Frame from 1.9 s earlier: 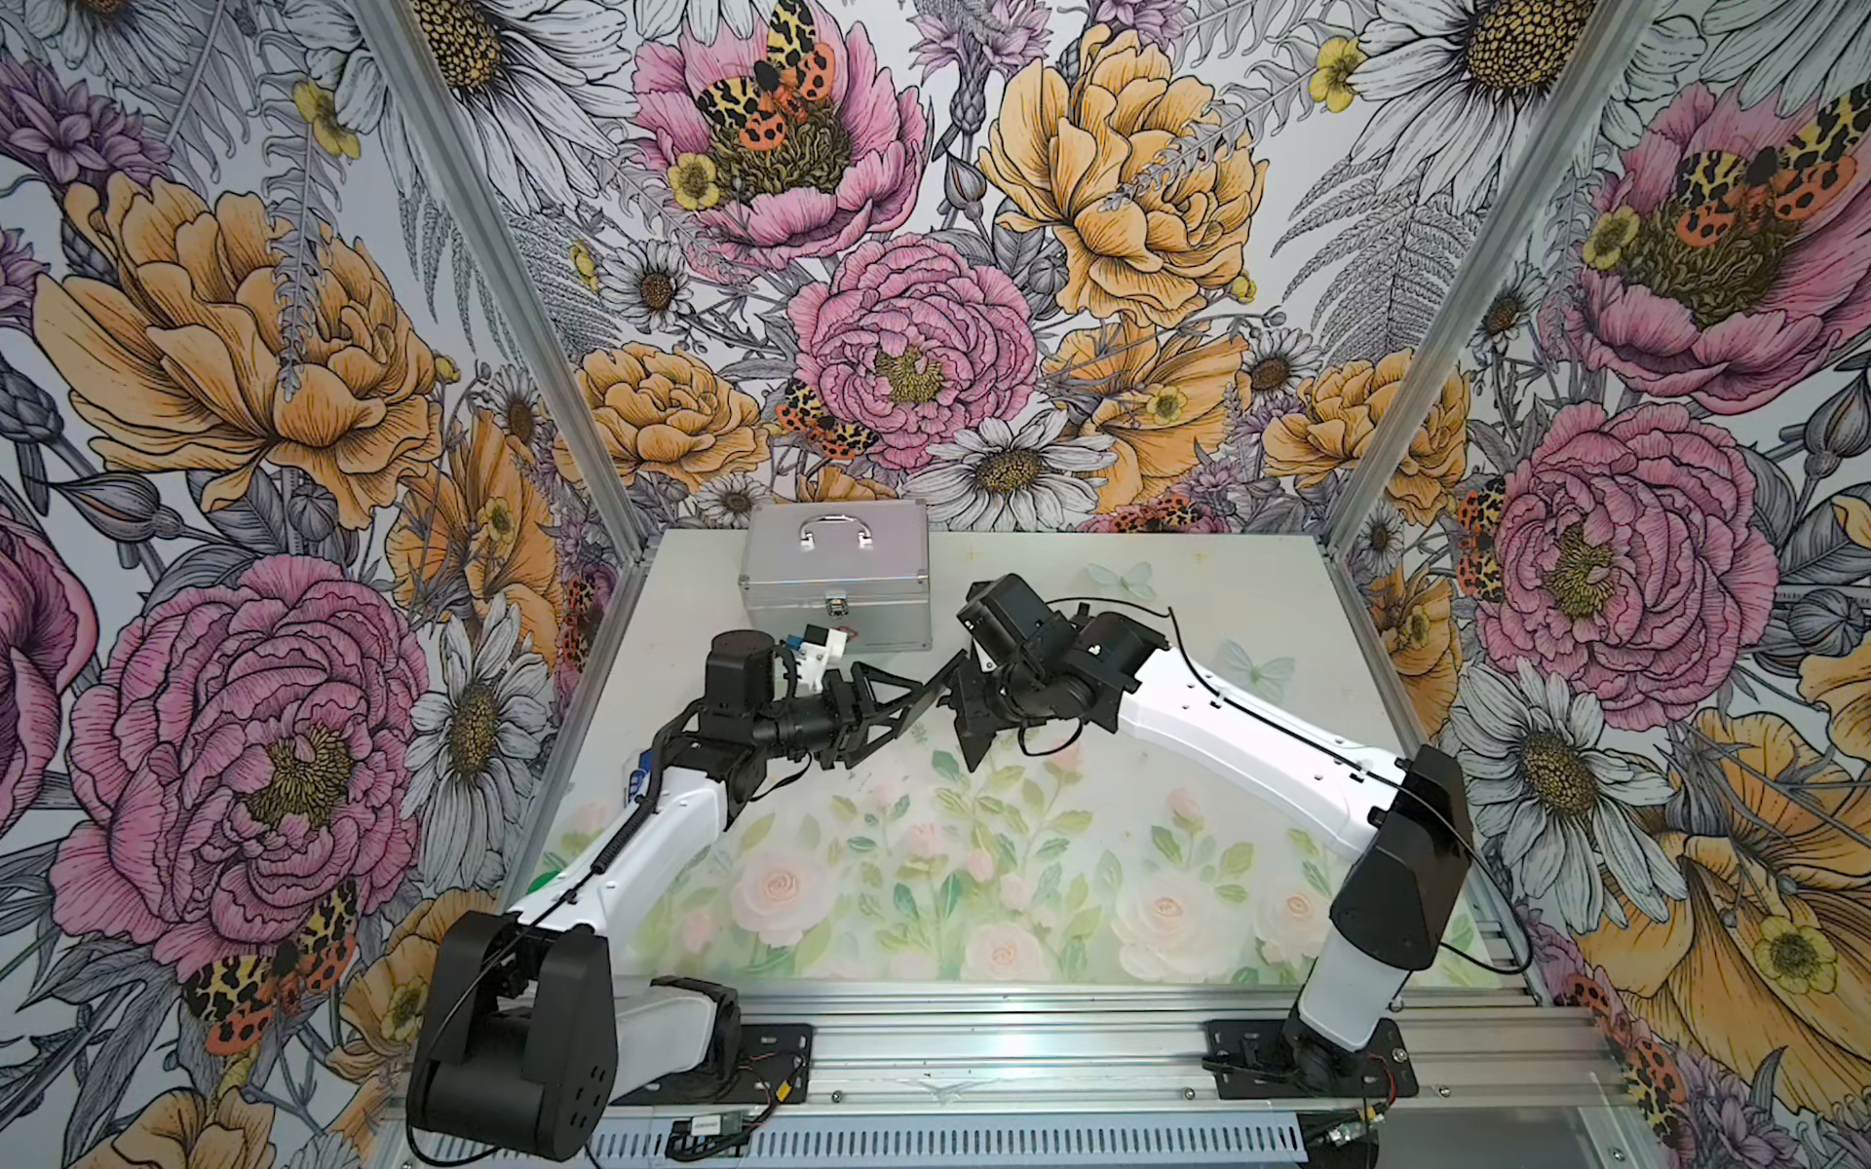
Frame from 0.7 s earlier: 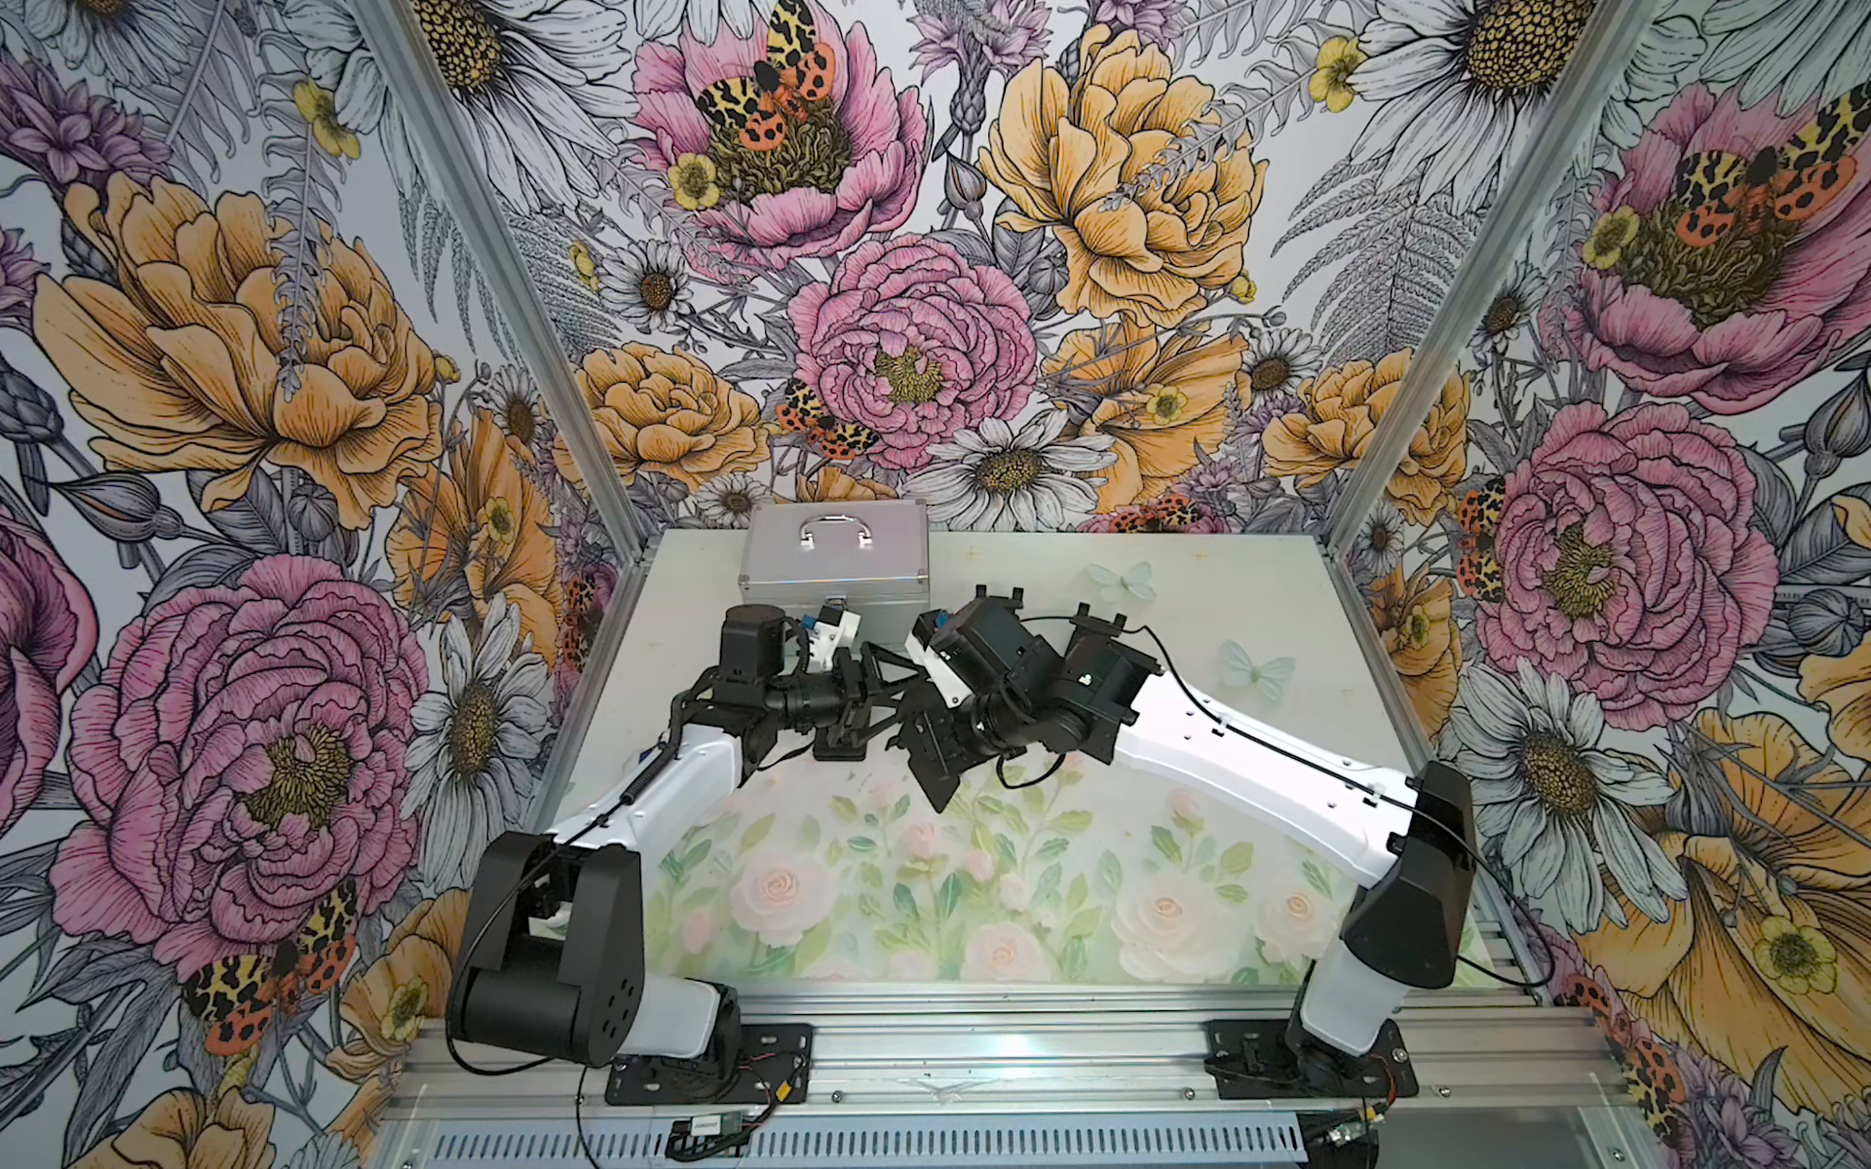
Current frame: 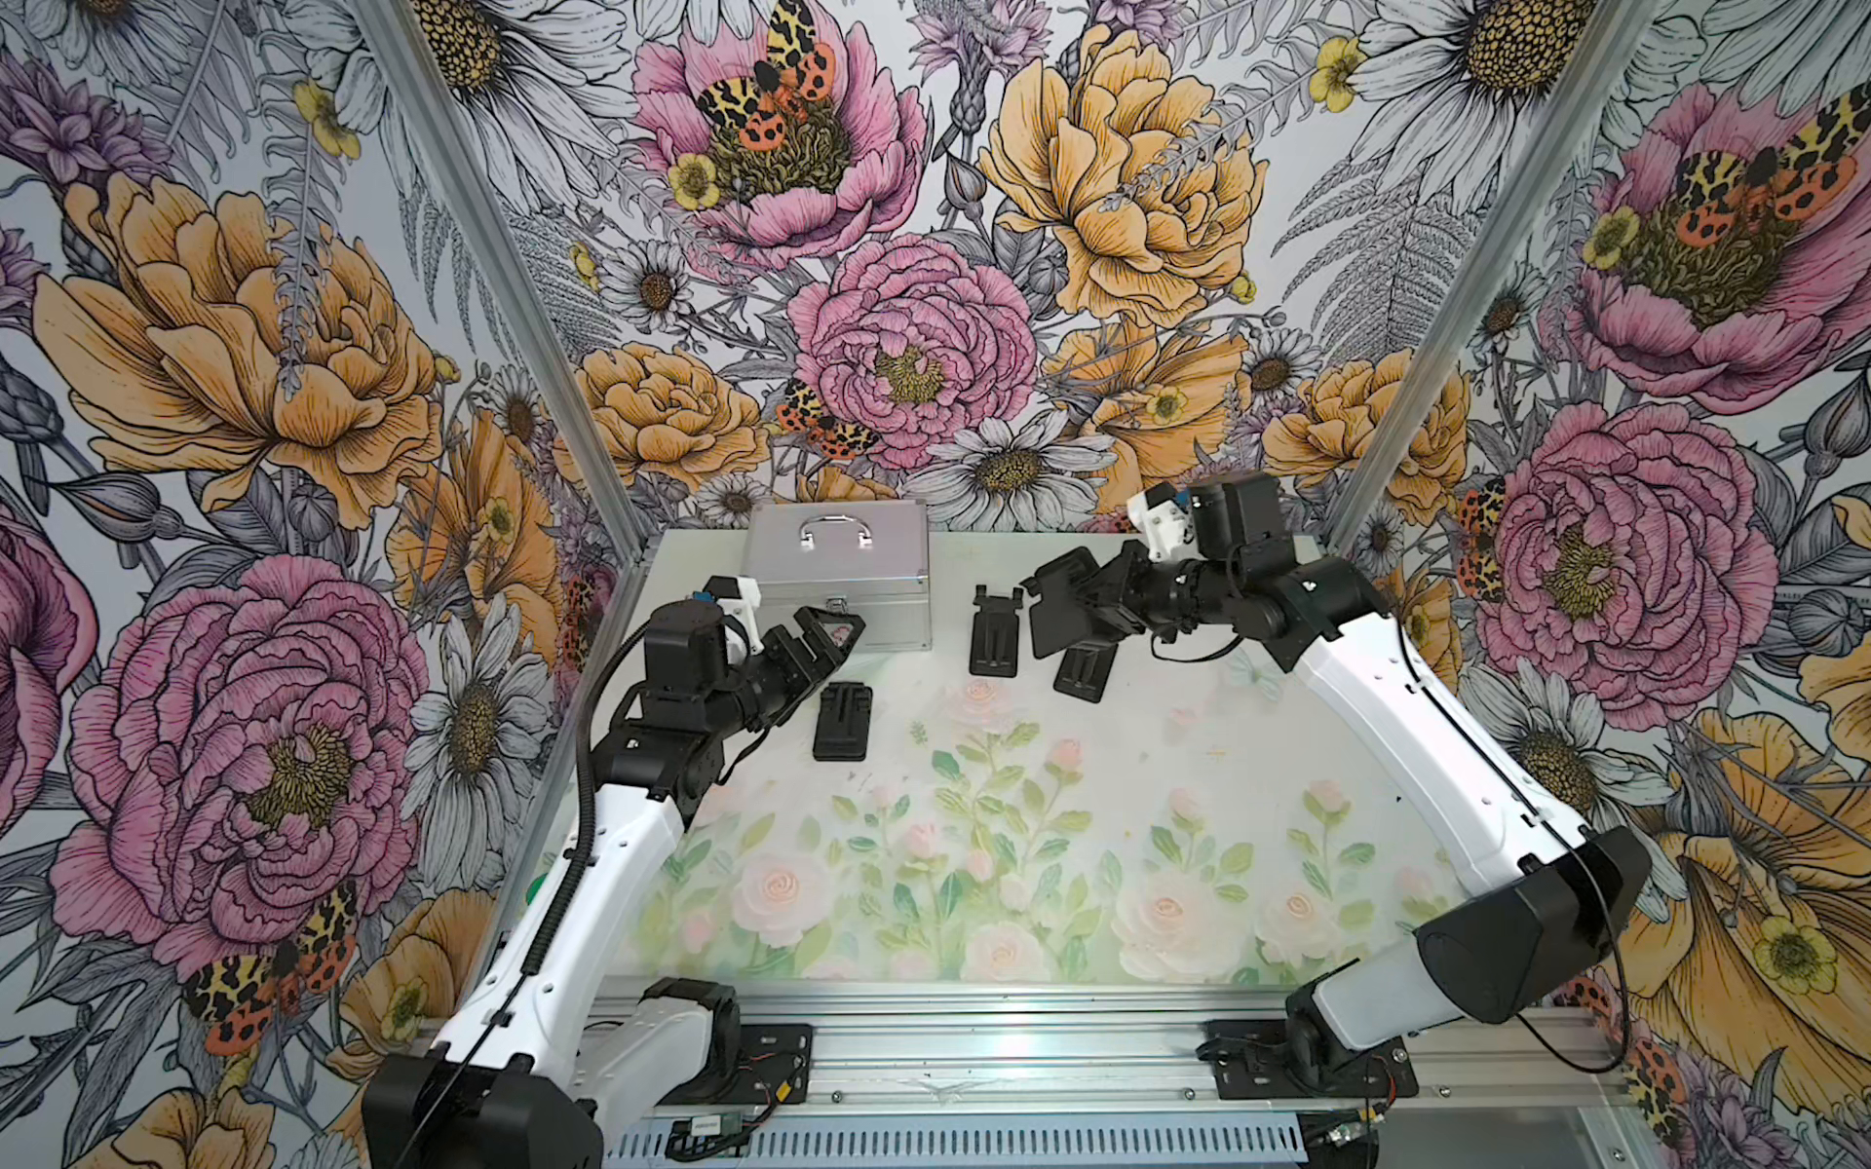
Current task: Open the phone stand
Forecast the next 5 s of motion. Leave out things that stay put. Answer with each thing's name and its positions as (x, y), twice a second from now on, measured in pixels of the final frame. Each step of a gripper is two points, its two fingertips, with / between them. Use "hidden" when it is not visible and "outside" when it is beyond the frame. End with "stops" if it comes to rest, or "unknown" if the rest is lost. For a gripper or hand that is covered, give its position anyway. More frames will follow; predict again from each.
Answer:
black folding phone stand: (1070, 602) (1178, 640) (1171, 658) (1166, 693) stops
robot's left gripper: (820, 667)/(862, 623) (833, 705)/(904, 687) (822, 714)/(898, 700) (825, 716)/(901, 703) (825, 716)/(901, 703) (821, 720)/(899, 706) (809, 697)/(883, 674) (827, 701)/(865, 698) (823, 726)/(858, 726) stops
robot's right gripper: (1068, 595)/(1069, 597) (1190, 611)/(1190, 614) (1197, 629)/(1196, 632) (1186, 662)/(1185, 665) (1184, 659)/(1182, 666) (1232, 623)/(1217, 686) (1173, 603)/(1201, 672) (1022, 631)/(1085, 666) stops

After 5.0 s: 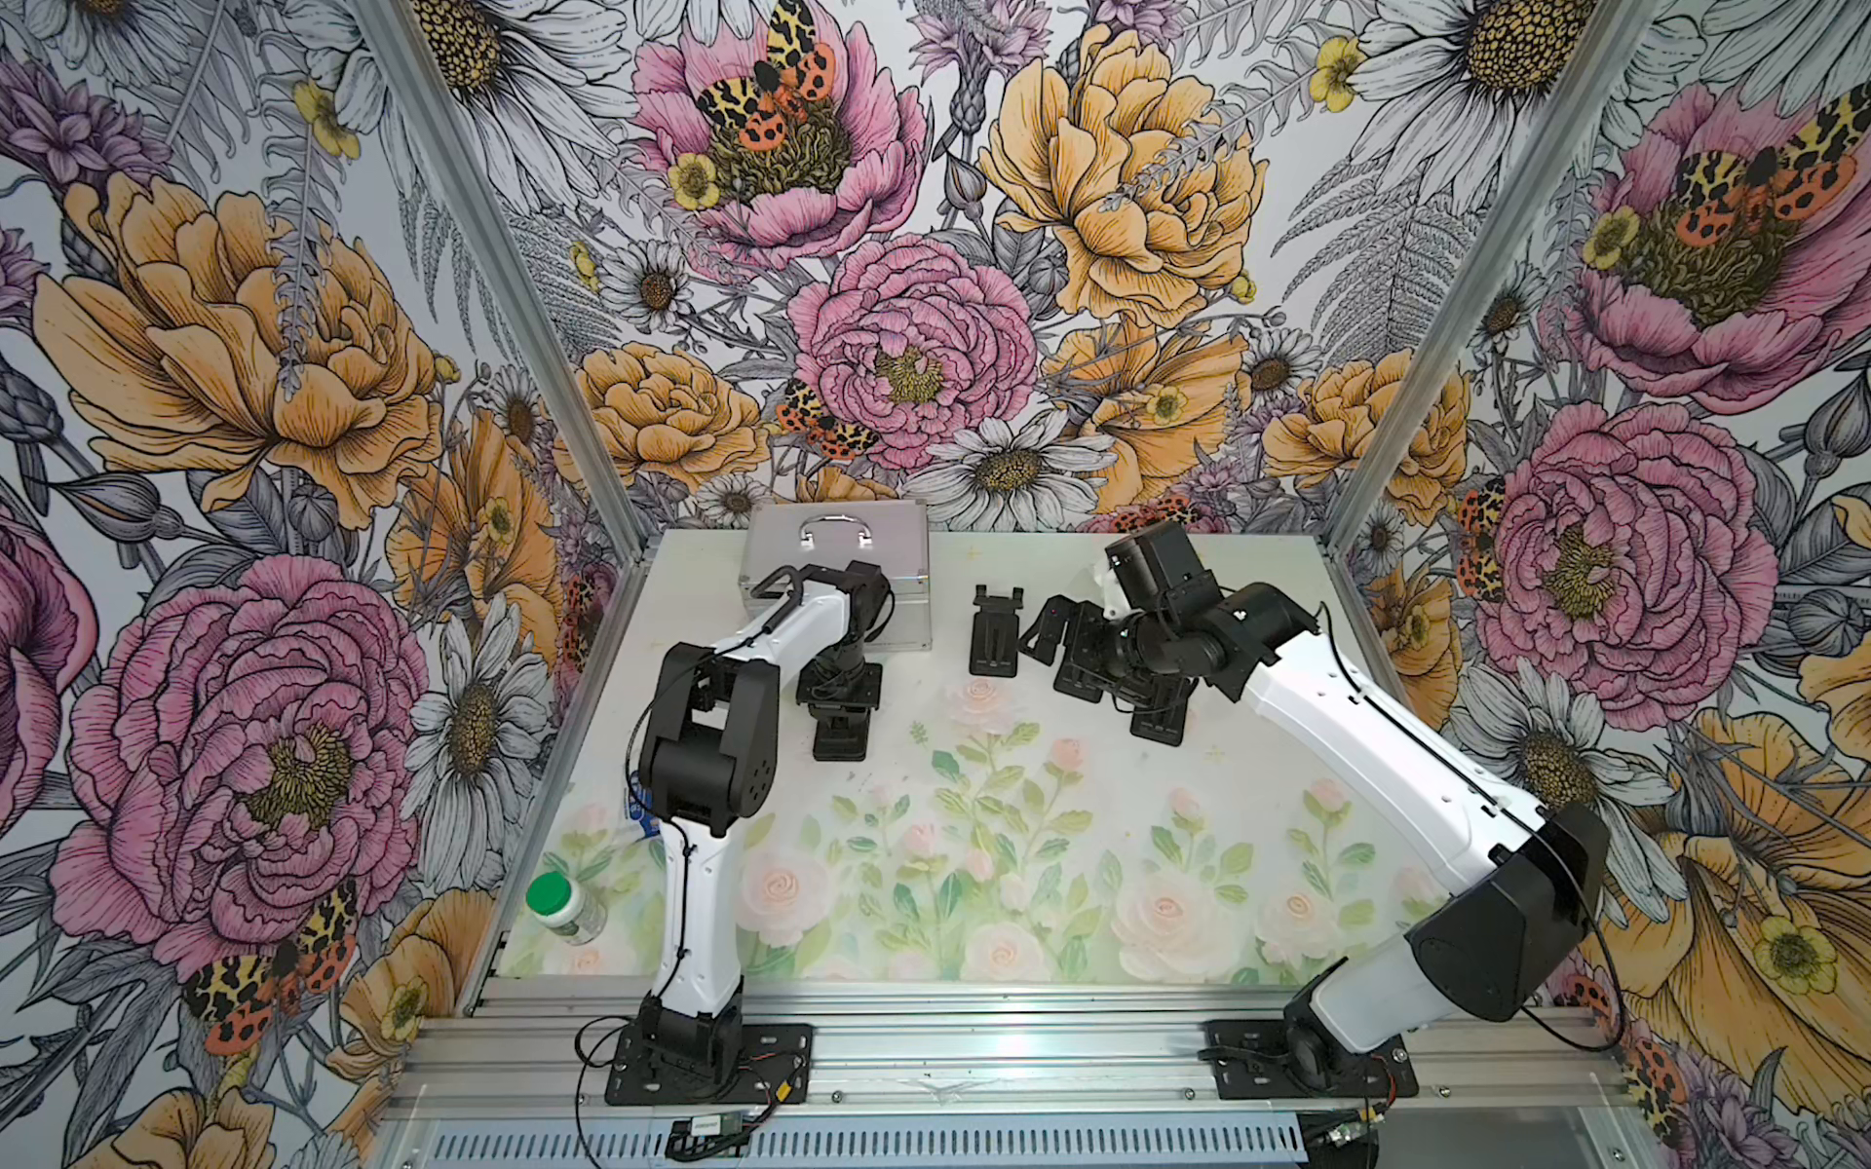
black folding phone stand: (842, 719) (854, 722) (903, 728) (947, 740) (968, 742) (971, 740) (966, 737) stops
robot's left gripper: (832, 725)/(850, 726) (844, 726)/(862, 726) (887, 739)/(904, 732) (938, 761)/(945, 749) (962, 761)/(966, 748) (963, 760)/(967, 747) (960, 758)/(963, 745) stops
robot's right gripper: (1023, 644)/(1090, 675) (1032, 648)/(1099, 677) (1060, 699)/(1099, 745) (1043, 732)/(1053, 777) (1003, 761)/(1017, 802) (976, 754)/(986, 790) (973, 749)/(980, 778) (989, 741)/(994, 770) (1028, 710)/(1029, 751) (981, 733)/(986, 779) (961, 736)/(962, 772)

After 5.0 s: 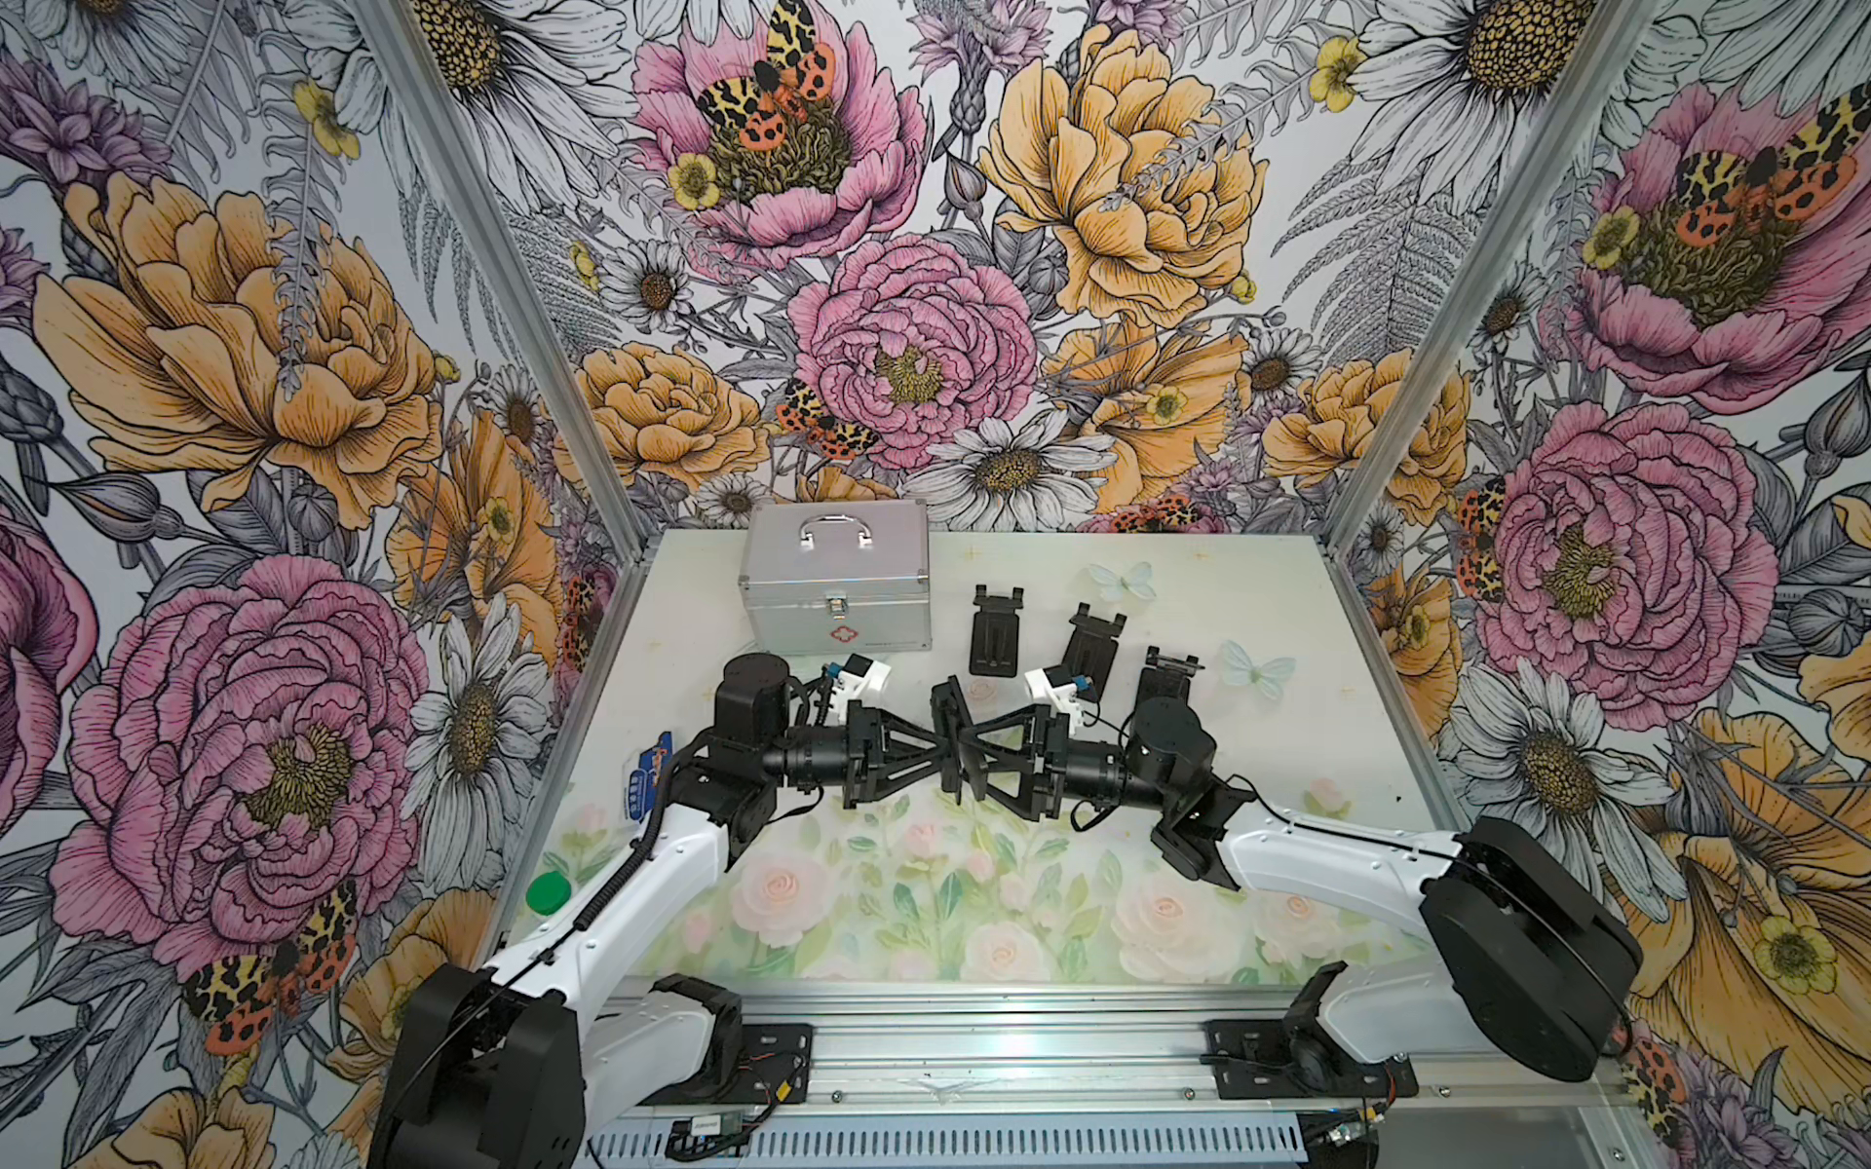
black folding phone stand: (956, 736) (963, 736) (971, 730) (980, 714) (989, 699) (1009, 742) (997, 763) (991, 763) stops
robot's left gripper: (945, 760)/(949, 747) (943, 759)/(947, 746) (942, 762)/(945, 750) (941, 765)/(945, 753) (895, 733)/(926, 693) (893, 764)/(943, 758) (930, 758)/(969, 764) (954, 762)/(984, 767) (971, 763)/(983, 765) (980, 755)/(984, 756) (979, 749)/(983, 750)
robot's right gripper: (961, 736)/(962, 772) (970, 731)/(970, 766) (987, 728)/(989, 761) (996, 725)/(998, 759) (1005, 676)/(1027, 703) (1013, 729)/(1055, 748) (1001, 748)/(1046, 764) (995, 748)/(1039, 764) (992, 752)/(1037, 767) (994, 745)/(1039, 761) (998, 730)/(1039, 749)

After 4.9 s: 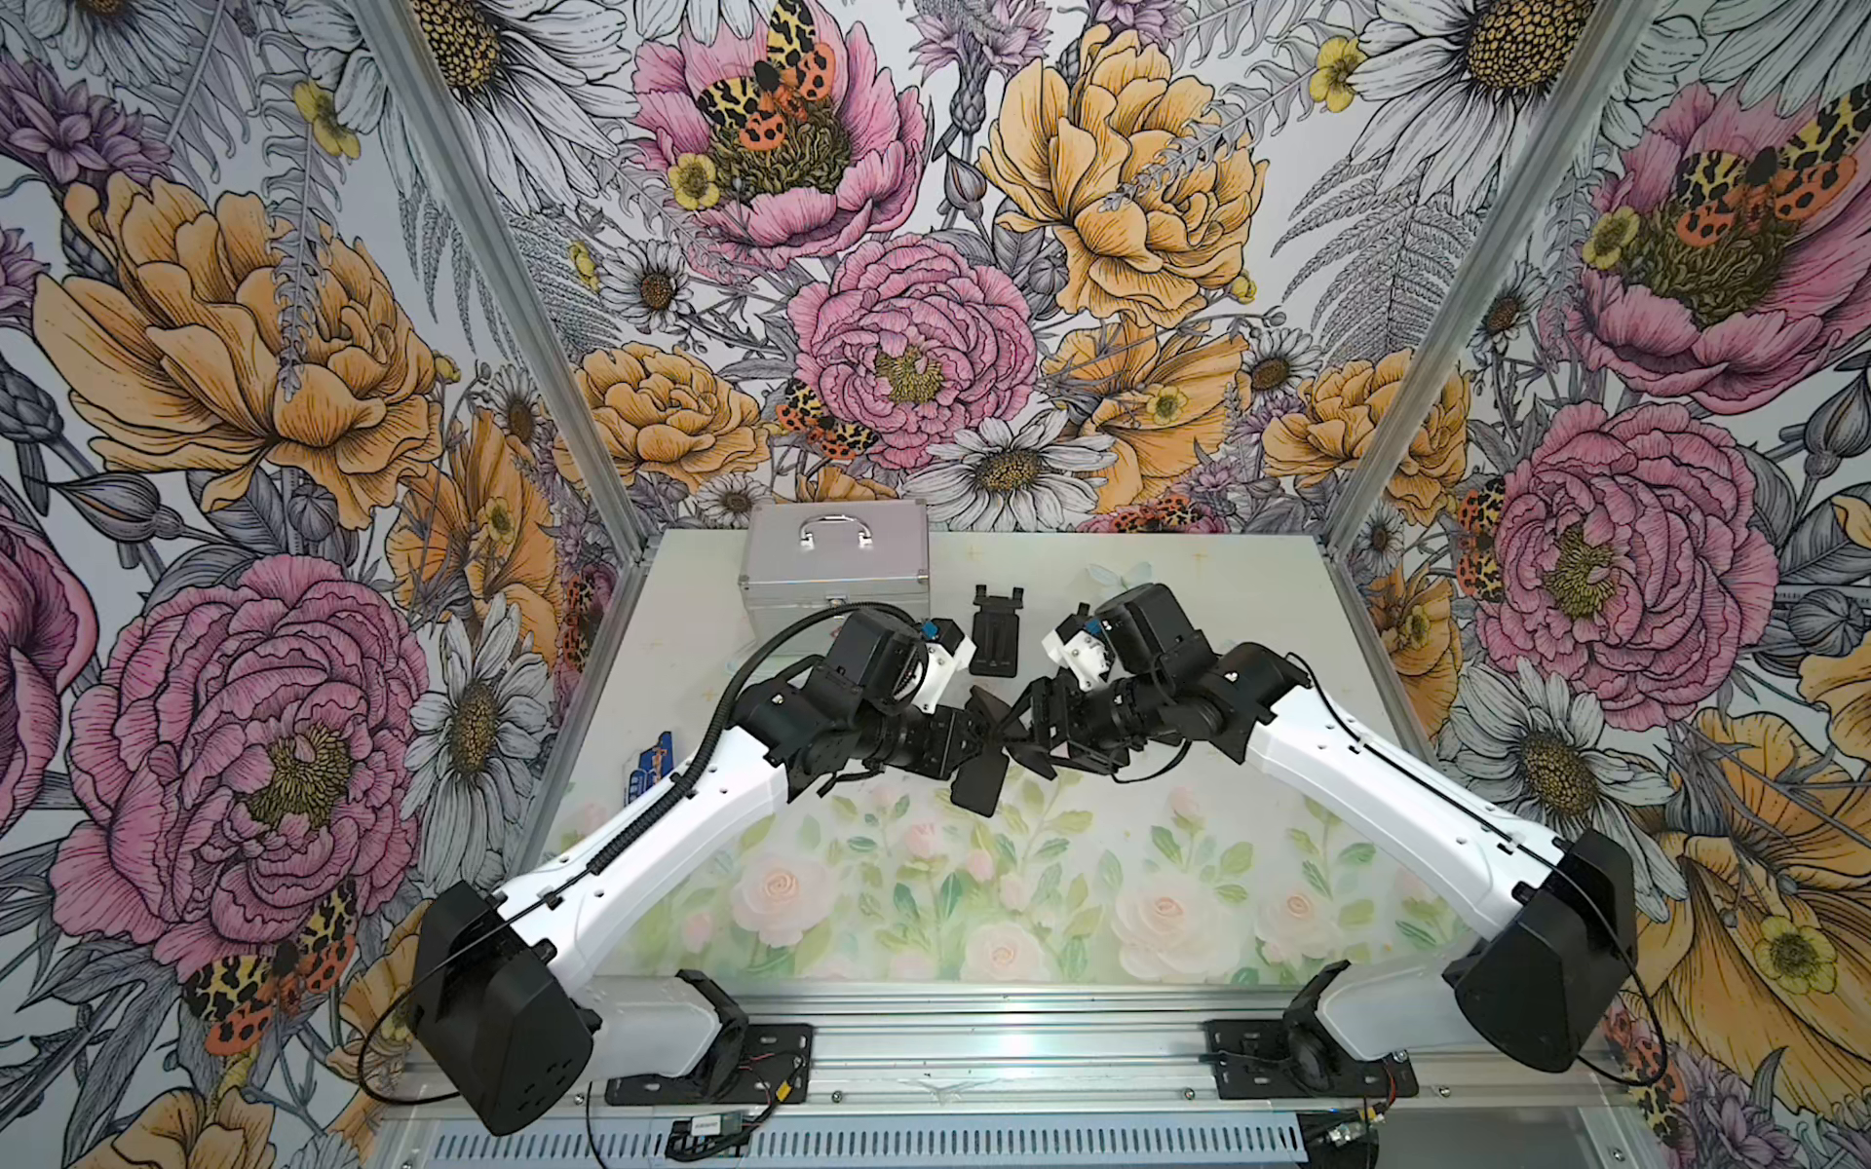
black folding phone stand: (985, 751) (982, 760) (1011, 824) (1003, 801) (979, 777) (997, 780) (989, 771) (982, 763) stops
robot's left gripper: (979, 750)/(983, 751) (979, 757)/(983, 759) (1002, 822)/(1006, 825) (992, 800)/(997, 802) (966, 775)/(969, 775) (981, 776)/(983, 775) (979, 777)/(981, 776) (966, 760)/(968, 758) stops
robot's right gripper: (997, 734)/(1039, 752) (1002, 715)/(1041, 737) (1019, 674)/(1038, 686) (1027, 660)/(1056, 676) (1039, 696)/(1076, 697) (1030, 716)/(1066, 710) (1026, 720)/(1057, 714) (1021, 731)/(1052, 722) (1011, 738)/(1035, 731) stops

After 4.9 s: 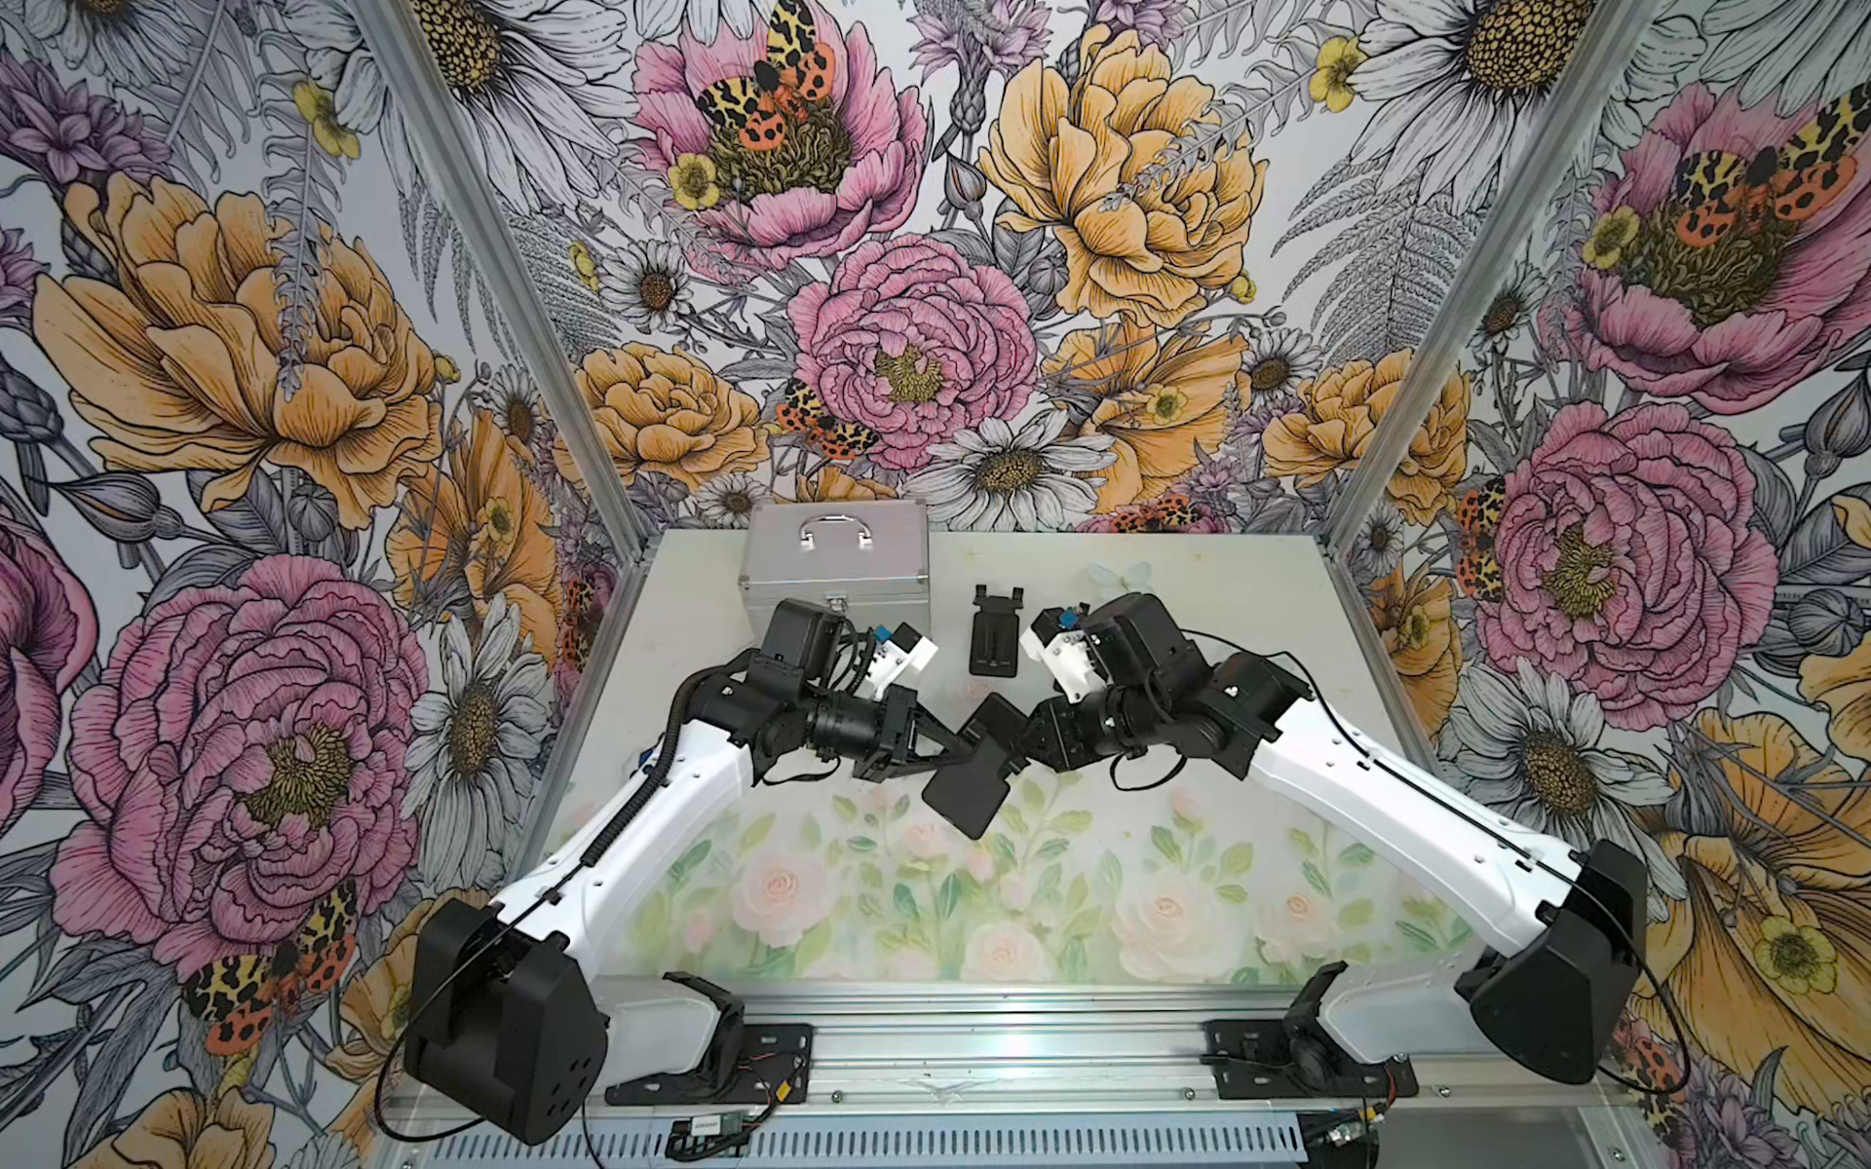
black folding phone stand: (979, 763) (970, 745) (962, 730) (975, 701) (986, 685) (950, 731) (901, 698) (889, 696) (878, 696) stops
robot's left gripper: (972, 758)/(973, 756) (972, 731)/(974, 729) (977, 704)/(979, 702) (936, 679)/(970, 661) (877, 654)/(919, 633) (856, 674)/(902, 651) (846, 691)/(894, 671) (843, 707)/(891, 688) (842, 716)/(890, 696) (837, 727)/(888, 702) (724, 740)/(800, 710)
robot's right gripper: (1015, 742)/(1025, 739) (1001, 736)/(1010, 736) (992, 730)/(1000, 731) (991, 726)/(998, 728) (1039, 706)/(1044, 709) (980, 749)/(983, 753) (924, 719)/(927, 723) (913, 717)/(916, 721) (914, 726)/(928, 743) (930, 728)/(965, 772) (1028, 667)/(1101, 690)

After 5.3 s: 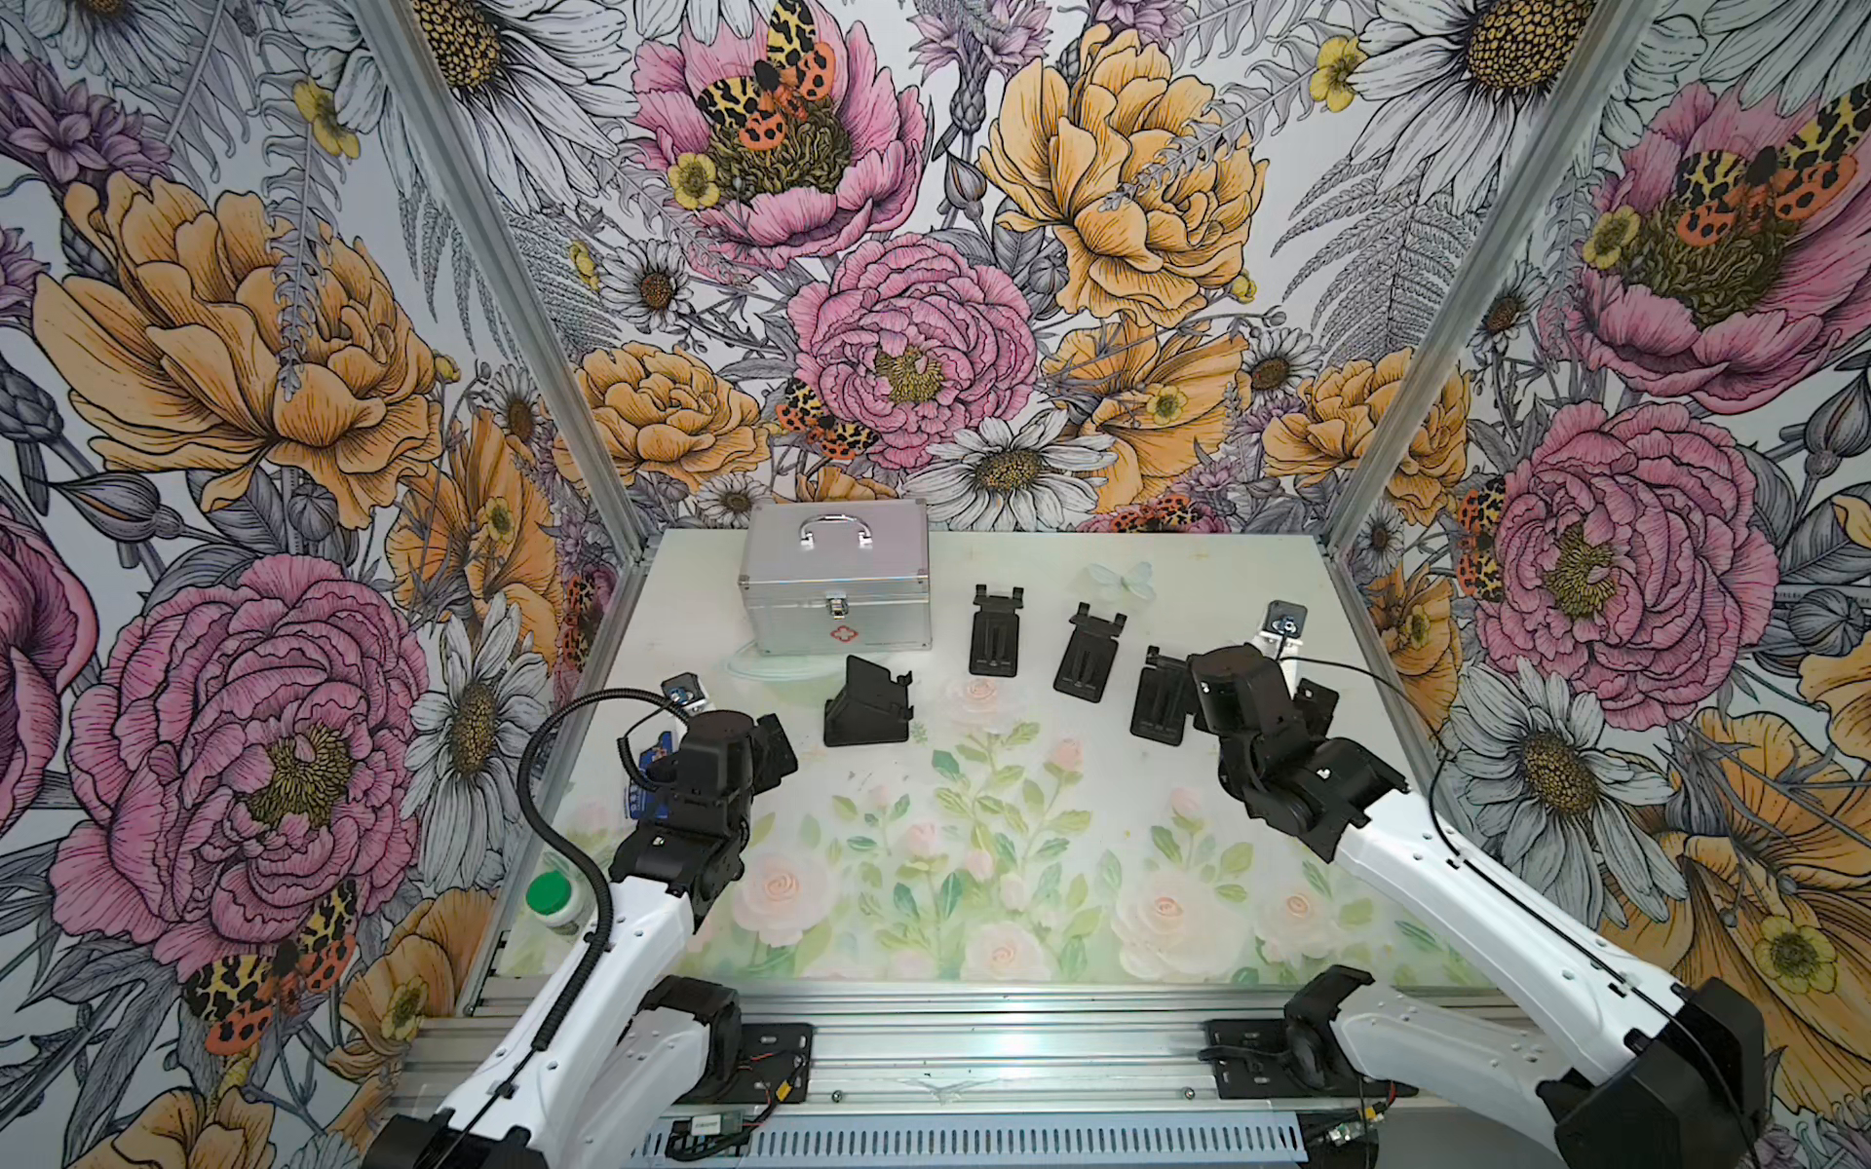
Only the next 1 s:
robot's left gripper: (687, 753)/(765, 721) (673, 717)/(751, 695) (692, 695)/(765, 681)
robot's right gripper: (1208, 662)/(1297, 685) (1266, 717)/(1346, 743) (1240, 682)/(1315, 699)

